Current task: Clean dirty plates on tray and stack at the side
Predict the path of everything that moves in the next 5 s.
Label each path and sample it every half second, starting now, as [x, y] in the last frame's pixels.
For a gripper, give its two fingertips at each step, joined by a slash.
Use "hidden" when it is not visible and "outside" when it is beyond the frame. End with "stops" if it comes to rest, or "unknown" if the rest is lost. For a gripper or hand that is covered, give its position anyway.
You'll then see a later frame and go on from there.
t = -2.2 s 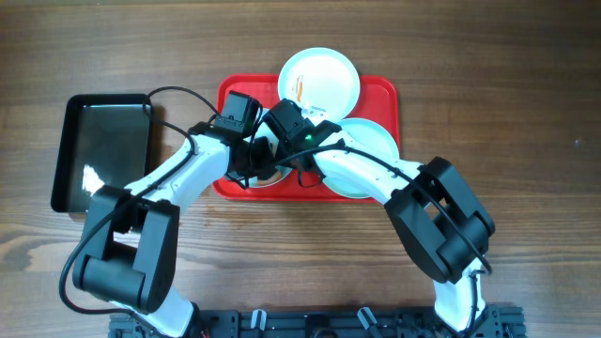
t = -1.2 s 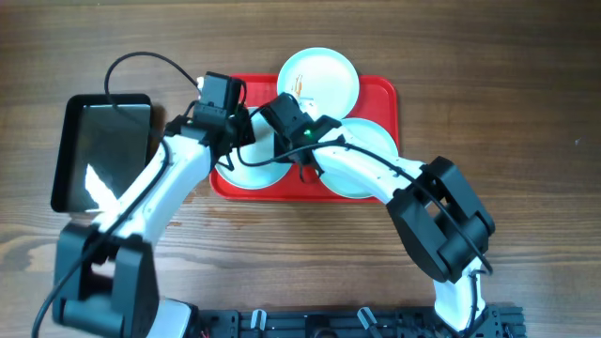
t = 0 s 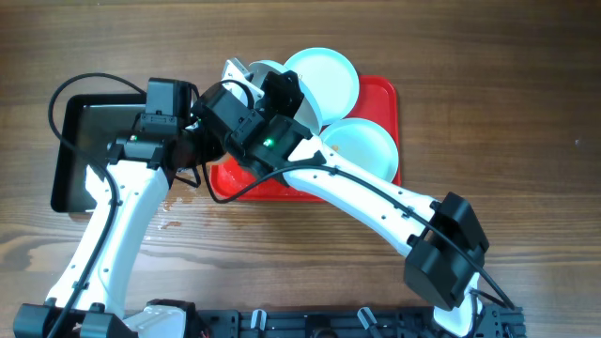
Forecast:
light blue plate: [281, 100] [268, 114] [283, 108] [339, 73] [393, 71] [445, 92] [484, 112] [497, 125] stops
light blue plate: [318, 86] [318, 86] [318, 86] [318, 86] [318, 86] [318, 86] [318, 86] [318, 86] [318, 86] [314, 86] [304, 86]
orange sponge: [215, 150] [217, 150] [220, 151] [224, 154] [228, 154] [232, 154] [235, 153] [235, 153] [240, 155] [247, 159] [248, 160]
robot's left gripper: [214, 142]/[214, 142] [214, 141]/[214, 141] [214, 140]/[214, 140] [216, 140]/[216, 140] [229, 143]/[229, 143] [231, 141]/[231, 141] [231, 141]/[231, 141] [231, 141]/[231, 141] [237, 144]/[237, 144] [246, 147]/[246, 146] [246, 147]/[246, 147]
robot's right gripper: [292, 74]/[292, 73] [295, 79]/[296, 79] [295, 84]/[295, 83] [352, 58]/[352, 58] [491, 79]/[492, 79] [494, 116]/[495, 116] [535, 133]/[535, 134] [479, 94]/[502, 115] [351, 89]/[374, 94] [355, 88]/[364, 90] [341, 88]/[341, 88]

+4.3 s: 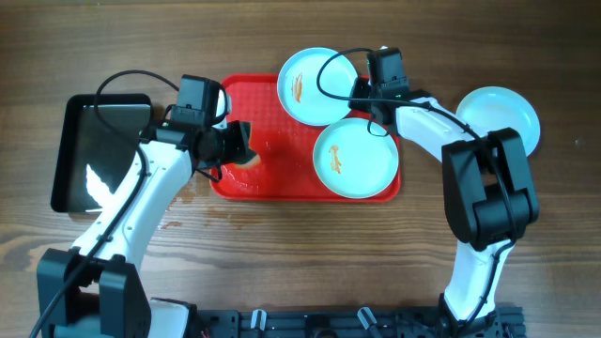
light blue plate: [318, 86] [308, 86] [283, 107] [260, 146] [257, 162] [256, 153] [267, 144] stops
orange sponge: [247, 159] [248, 159] [243, 153] [234, 159] [233, 169] [247, 165] [265, 162] [274, 155] [249, 156] [252, 132] [268, 138]
robot's left gripper: [244, 146]/[244, 146] [246, 147]/[246, 147] [244, 140]/[244, 140] [229, 142]/[229, 142] [231, 158]/[231, 158] [248, 156]/[248, 156] [265, 153]/[265, 153] [274, 146]/[274, 146] [241, 149]/[241, 149] [251, 124]/[251, 124] [275, 130]/[275, 130]
robot's right gripper: [355, 91]/[370, 94] [350, 91]/[350, 91] [313, 101]/[314, 101] [300, 139]/[300, 139] [296, 154]/[296, 154] [295, 144]/[296, 144] [306, 140]/[307, 140] stops

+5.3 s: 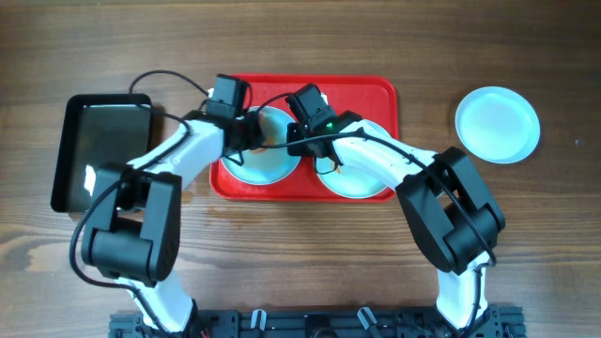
light blue plate: [261, 146] [261, 146] [261, 145] [260, 145] [260, 145] [273, 106] [308, 62] [343, 50] [349, 53] [396, 73] [456, 97]
orange sponge: [258, 143] [225, 147] [230, 152] [234, 158] [224, 146] [217, 153] [226, 166] [230, 165] [231, 165] [233, 163] [235, 160]
robot's left gripper: [252, 137]/[253, 137] [219, 138]/[219, 138] [270, 143]/[270, 143] [244, 157]/[244, 157] [207, 130]/[207, 130] [199, 144]/[199, 144] [218, 156]/[219, 156] [223, 156]/[223, 156] [223, 156]/[224, 155] [228, 152]/[228, 152] [228, 151]/[229, 151]
robot's right gripper: [302, 141]/[302, 141] [302, 142]/[302, 142] [302, 142]/[303, 142] [302, 142]/[303, 142] [301, 142]/[302, 142] [308, 115]/[309, 115] [349, 49]/[349, 48] [366, 29]/[366, 29] [380, 54]/[381, 53] [415, 68]/[416, 68] [567, 137]/[567, 137]

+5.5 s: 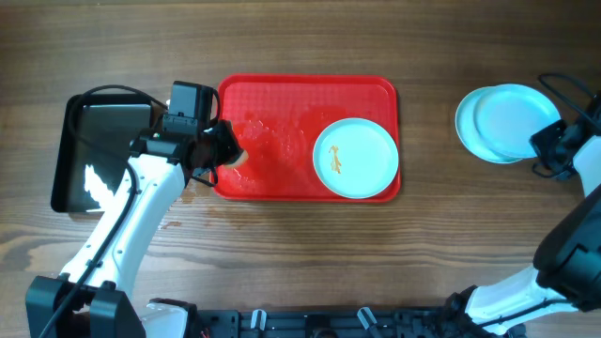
light blue plate: [516, 120] [498, 117] stops
robot's right gripper: [545, 151]/[545, 151] [524, 145]/[526, 148] [521, 102]/[529, 122] [397, 125]/[411, 127] [391, 152]/[399, 153] [396, 150]/[407, 150] [395, 157]/[401, 157] [395, 154]/[401, 154] [392, 156]/[397, 156] [381, 156]/[387, 156] [380, 151]/[388, 151]

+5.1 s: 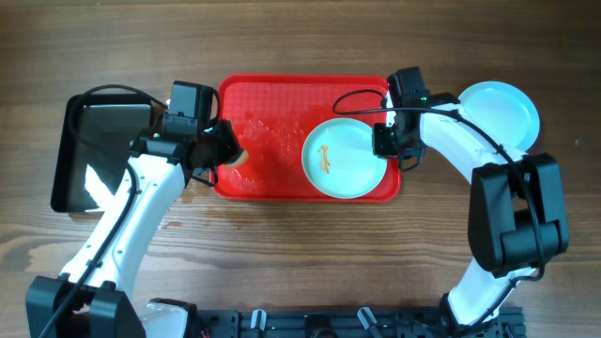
light blue plate: [345, 158] [336, 156] [272, 151] [267, 138] [272, 144] [277, 150] [272, 154] [267, 156] [273, 154] [273, 154] [266, 157]
orange sponge: [237, 157] [237, 157] [252, 156] [267, 154] [280, 147] [294, 141] [270, 153] [247, 158] [281, 143] [296, 137] [254, 146]
robot's left gripper: [229, 146]/[229, 146] [229, 145]/[229, 145] [246, 146]/[246, 146] [263, 143]/[263, 143] [268, 136]/[268, 136] [291, 144]/[291, 144] [276, 150]/[277, 149] [233, 152]/[233, 152] [283, 126]/[284, 126] [292, 140]/[293, 140] [246, 140]/[246, 140]
robot's right gripper: [381, 152]/[387, 152] [373, 154]/[374, 154] [310, 152]/[310, 152] [305, 146]/[305, 146] [316, 153]/[316, 153] [316, 154]/[316, 154] [314, 156]/[314, 156] [308, 158]/[309, 158] [314, 156]/[314, 156] [315, 156]/[315, 156] [310, 155]/[310, 155]

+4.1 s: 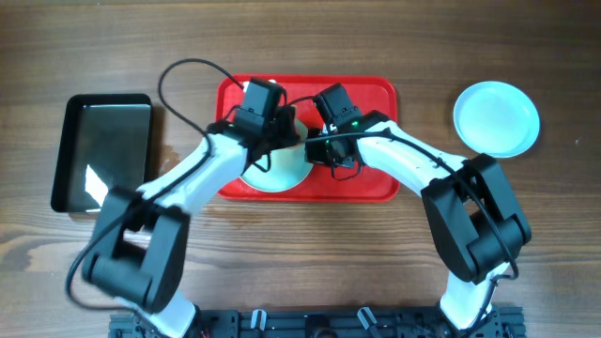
light blue plate: [274, 153] [273, 154] [267, 156] [272, 152] [272, 150] [270, 151] [279, 148] [319, 127] [327, 130] stops
orange sponge: [291, 139] [298, 136] [249, 148] [236, 152] [258, 150] [250, 164] [239, 153] [256, 161] stops
robot's left gripper: [290, 130]/[290, 129] [284, 138]/[284, 138] [238, 147]/[238, 147] [212, 142]/[213, 142] [283, 152]/[283, 152] [241, 162]/[241, 162] [218, 134]/[218, 134] [252, 148]/[252, 148] stops
robot's right gripper: [314, 156]/[314, 156] [314, 155]/[314, 155] [309, 155]/[310, 156] [314, 156]/[315, 156] [317, 155]/[317, 155] [315, 155]/[316, 155] [320, 154]/[320, 154] [374, 92]/[374, 92] [356, 113]/[375, 110] [348, 136]/[369, 137] [352, 117]/[363, 117]

